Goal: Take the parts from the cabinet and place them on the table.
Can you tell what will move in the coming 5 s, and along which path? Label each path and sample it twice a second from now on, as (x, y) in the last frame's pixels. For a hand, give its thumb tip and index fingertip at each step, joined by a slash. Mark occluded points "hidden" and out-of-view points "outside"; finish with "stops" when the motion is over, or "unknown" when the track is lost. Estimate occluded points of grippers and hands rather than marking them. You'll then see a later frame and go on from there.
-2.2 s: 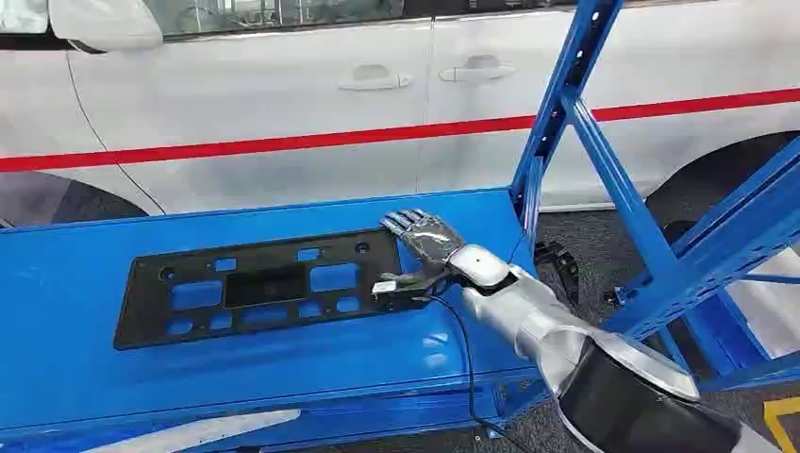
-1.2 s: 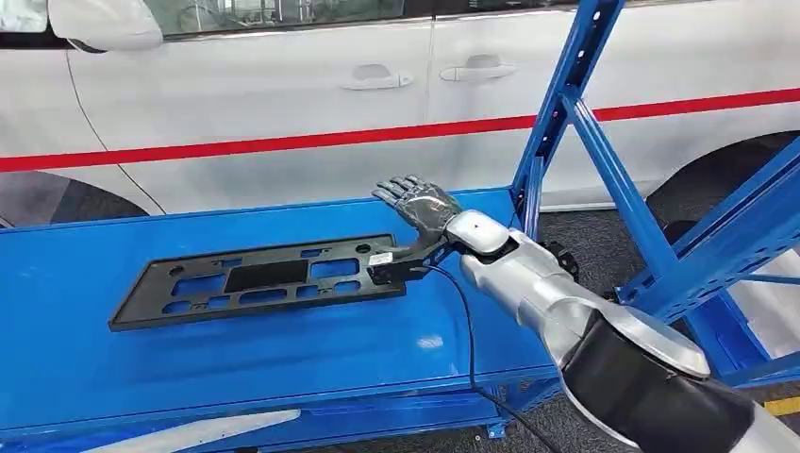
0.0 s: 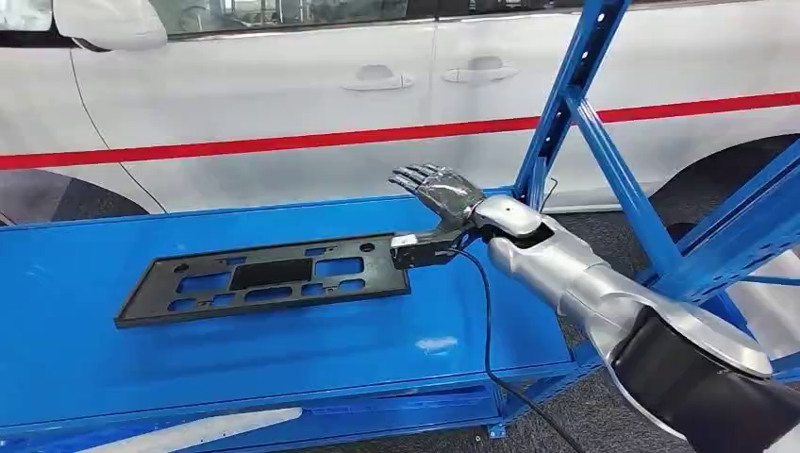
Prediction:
black license plate holder: (269, 277) (268, 278) (265, 283) (266, 281) (267, 276) (268, 275) (264, 271) (261, 264) (264, 256) stops
five-fingered robot hand: (422, 212)/(389, 179) (427, 236)/(393, 204) (417, 258)/(384, 229) (412, 240)/(379, 211) (410, 214)/(376, 183) (409, 184)/(373, 151) (415, 197)/(380, 164) (420, 211)/(386, 178) (425, 212)/(391, 181) (427, 215)/(394, 183) (422, 218)/(390, 187)

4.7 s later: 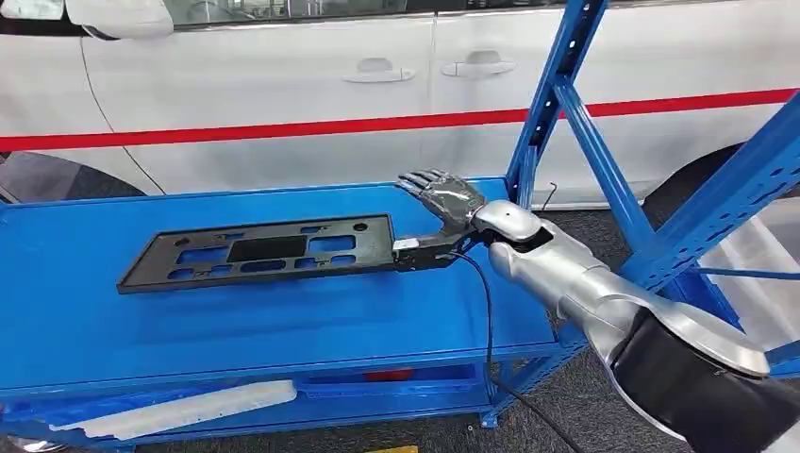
five-fingered robot hand: (428, 215)/(395, 184) (419, 220)/(386, 189) (401, 241)/(370, 210) (404, 246)/(373, 215) (410, 247)/(380, 215) (417, 250)/(387, 219) (421, 254)/(391, 223) (421, 254)/(391, 222) (421, 255)/(391, 222) (415, 251)/(385, 218) (406, 247)/(378, 213)

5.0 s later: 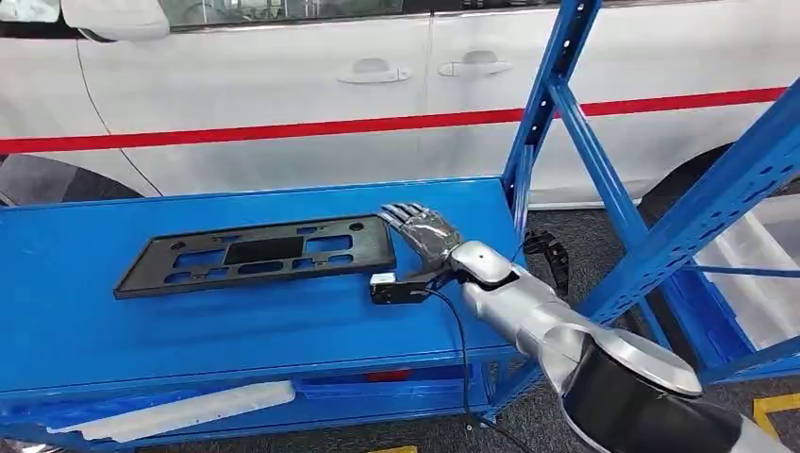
black license plate holder: (260, 255) (260, 255) (260, 255) (260, 255) (262, 258) (265, 266) (267, 273) (275, 275) (288, 273) (298, 267) (297, 247)
five-fingered robot hand: (406, 247)/(378, 213) (374, 255)/(345, 225) (341, 267)/(312, 239) (344, 267)/(315, 238) (346, 269)/(322, 245) (347, 271)/(332, 257) (348, 273)/(333, 259) (357, 274)/(342, 260) (370, 275)/(355, 259) (379, 269)/(363, 252) (375, 240)/(351, 215)

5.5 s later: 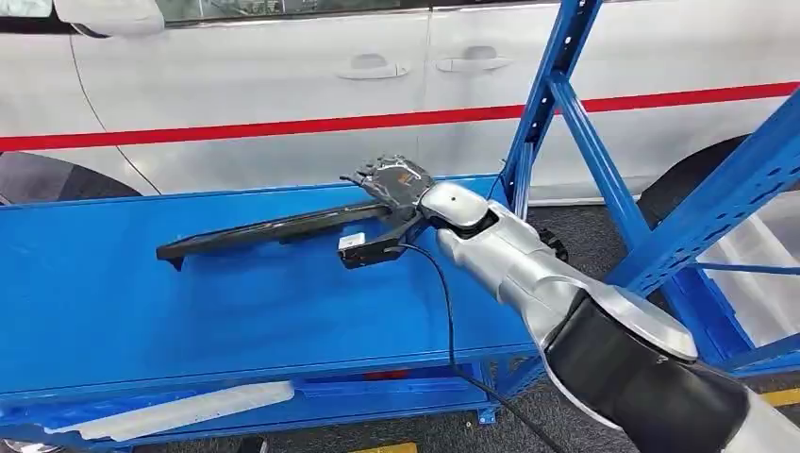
black license plate holder: (295, 226) (298, 227) (302, 228) (306, 230) stops
five-fingered robot hand: (371, 210)/(340, 178) (366, 211)/(332, 177) (363, 213)/(329, 178) (364, 218)/(332, 183) (365, 224)/(334, 190) (368, 226)/(339, 193) (374, 244)/(346, 216) (375, 247)/(349, 219) (355, 255)/(328, 228) (344, 260)/(316, 234) (347, 259)/(318, 233)

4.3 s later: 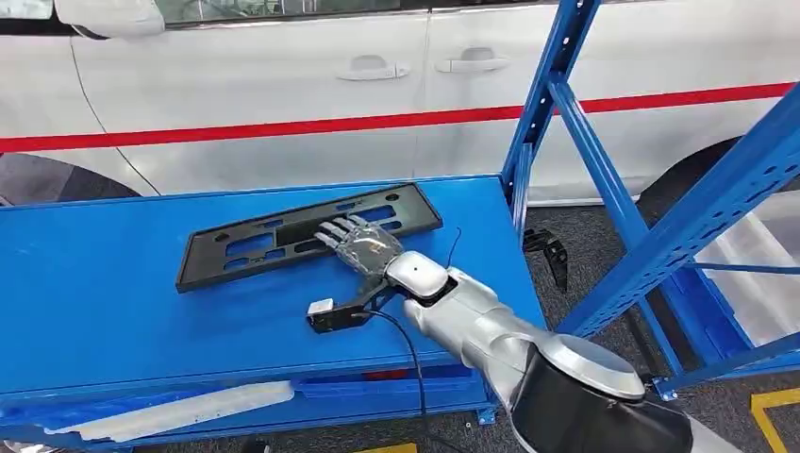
five-fingered robot hand: (342, 260)/(315, 234) (346, 260)/(317, 233) (353, 252)/(326, 224) (351, 245)/(326, 215) (350, 245)/(327, 214) (355, 245)/(331, 213) (352, 246)/(329, 215) (347, 245)/(324, 214) stops

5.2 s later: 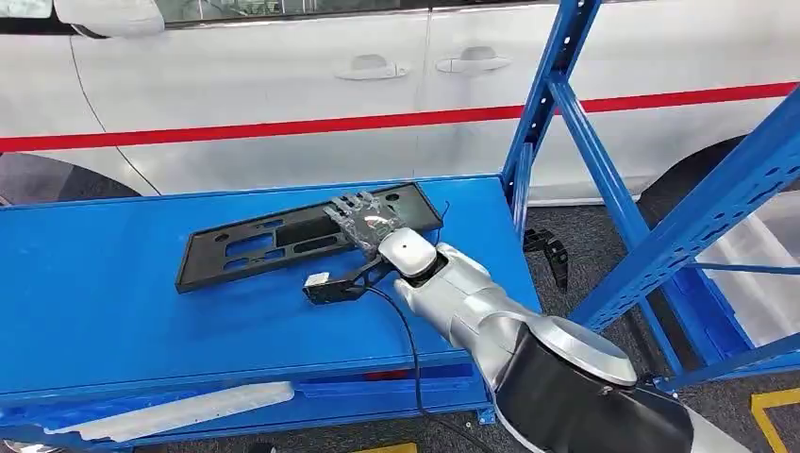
five-fingered robot hand: (345, 239)/(325, 209) (342, 241)/(321, 211) (337, 240)/(316, 210) (331, 238)/(309, 208) (328, 235)/(306, 204) (328, 232)/(306, 200) (331, 234)/(306, 202) (338, 249)/(312, 219) (335, 260)/(310, 233) (335, 260)/(308, 234) (352, 225)/(330, 191)

